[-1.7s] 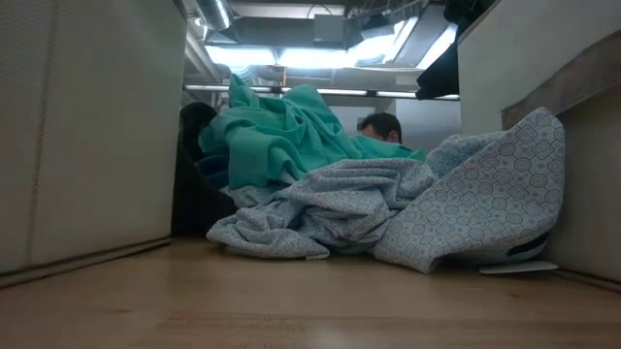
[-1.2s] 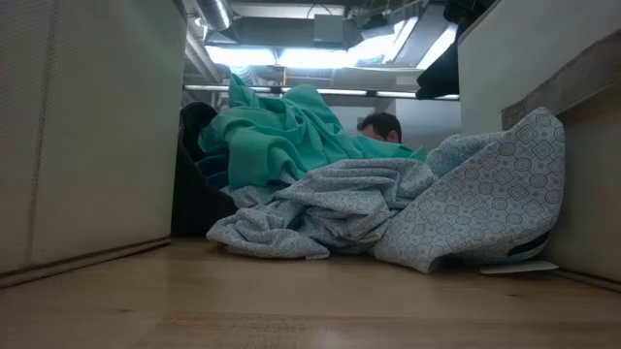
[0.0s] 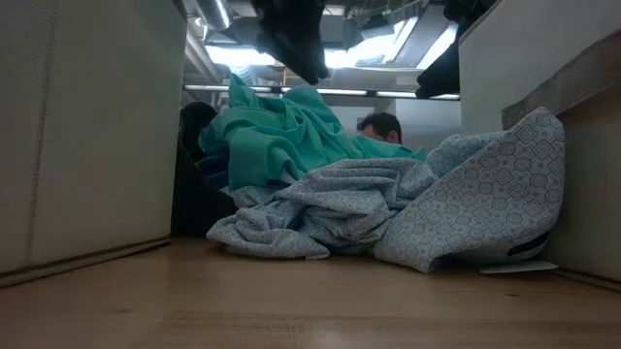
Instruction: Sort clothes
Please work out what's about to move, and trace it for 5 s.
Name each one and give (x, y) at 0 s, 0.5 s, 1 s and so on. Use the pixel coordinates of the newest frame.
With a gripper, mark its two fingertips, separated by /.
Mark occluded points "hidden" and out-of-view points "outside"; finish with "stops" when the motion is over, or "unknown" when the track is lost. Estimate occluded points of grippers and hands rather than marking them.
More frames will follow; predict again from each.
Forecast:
green garment: (301, 143) (301, 146) (301, 151) (301, 157) (301, 163) (304, 141) (330, 75) (347, 29) hidden hidden (199, 5)
white garment: hidden hidden hidden hidden hidden hidden (293, 124) (262, 65) hidden hidden hidden
left gripper: (312, 84)/(327, 78) (285, 127)/(273, 118) (280, 149)/(266, 141) (282, 166)/(270, 160) (283, 183)/(275, 178) (304, 130)/(294, 125) outside outside outside outside outside

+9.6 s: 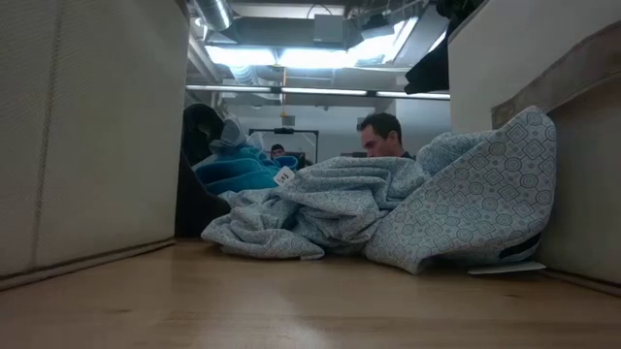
bright blue fleece garment: (248, 176) (249, 178) (250, 179) (252, 181) (261, 184) (269, 171) (294, 140) hidden hidden hidden hidden
left gripper: outside outside outside (293, 202)/(277, 195) (301, 206)/(292, 202) (307, 179)/(299, 175) (326, 119)/(317, 115) outside outside outside outside

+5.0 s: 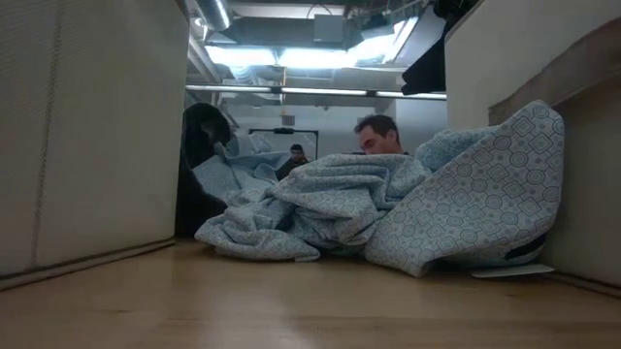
left gripper: outside outside outside outside outside outside (215, 19)/(208, 0) (218, 36)/(215, 17) (221, 53)/(223, 35) (219, 53)/(221, 34) (218, 50)/(218, 31)
right gripper: (402, 92)/(403, 77) (402, 92)/(403, 77) (402, 92)/(403, 77) (402, 92)/(403, 77) (402, 92)/(403, 77) (399, 90)/(400, 75) (380, 71)/(376, 55) (348, 117)/(339, 103) (340, 190)/(326, 179) (358, 218)/(346, 211) (360, 219)/(354, 215)

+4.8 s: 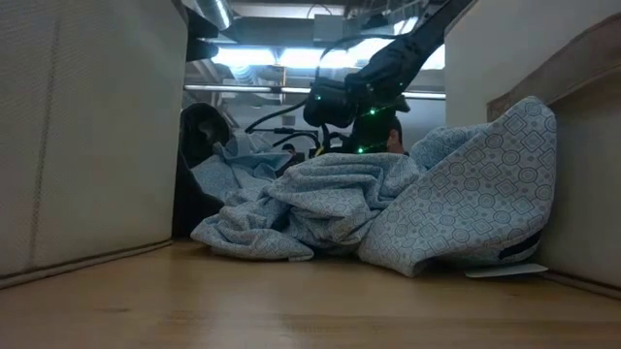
black garment: hidden hidden (351, 124) (385, 66) (418, 17) (442, 8) hidden hidden hidden hidden hidden
light blue patterned gown: (392, 199) (392, 199) (392, 199) (392, 199) (392, 199) (392, 199) (392, 199) (392, 199) (394, 199) (402, 200) (406, 201)
right gripper: (360, 227)/(353, 223) (361, 207)/(354, 204) (358, 70)/(351, 66) outside outside outside outside outside outside outside outside

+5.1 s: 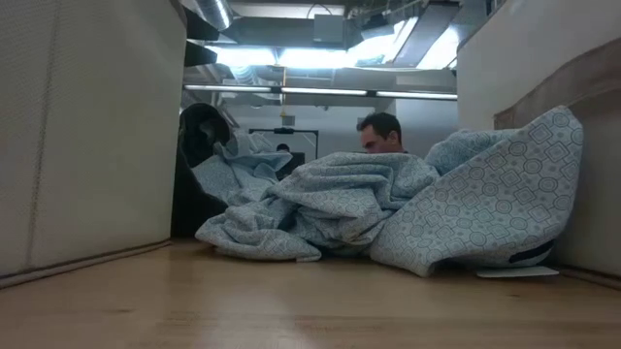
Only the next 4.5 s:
light blue patterned gown: (406, 201) (406, 201) (406, 201) (406, 201) (406, 201) (406, 201) (406, 201) (406, 201) (408, 201) (368, 200)
right gripper: outside outside outside (481, 24)/(473, 18) (490, 17)/(484, 13) outside (332, 31)/(327, 25) (325, 114)/(330, 95) (359, 201)/(343, 189) (347, 206)/(338, 198)

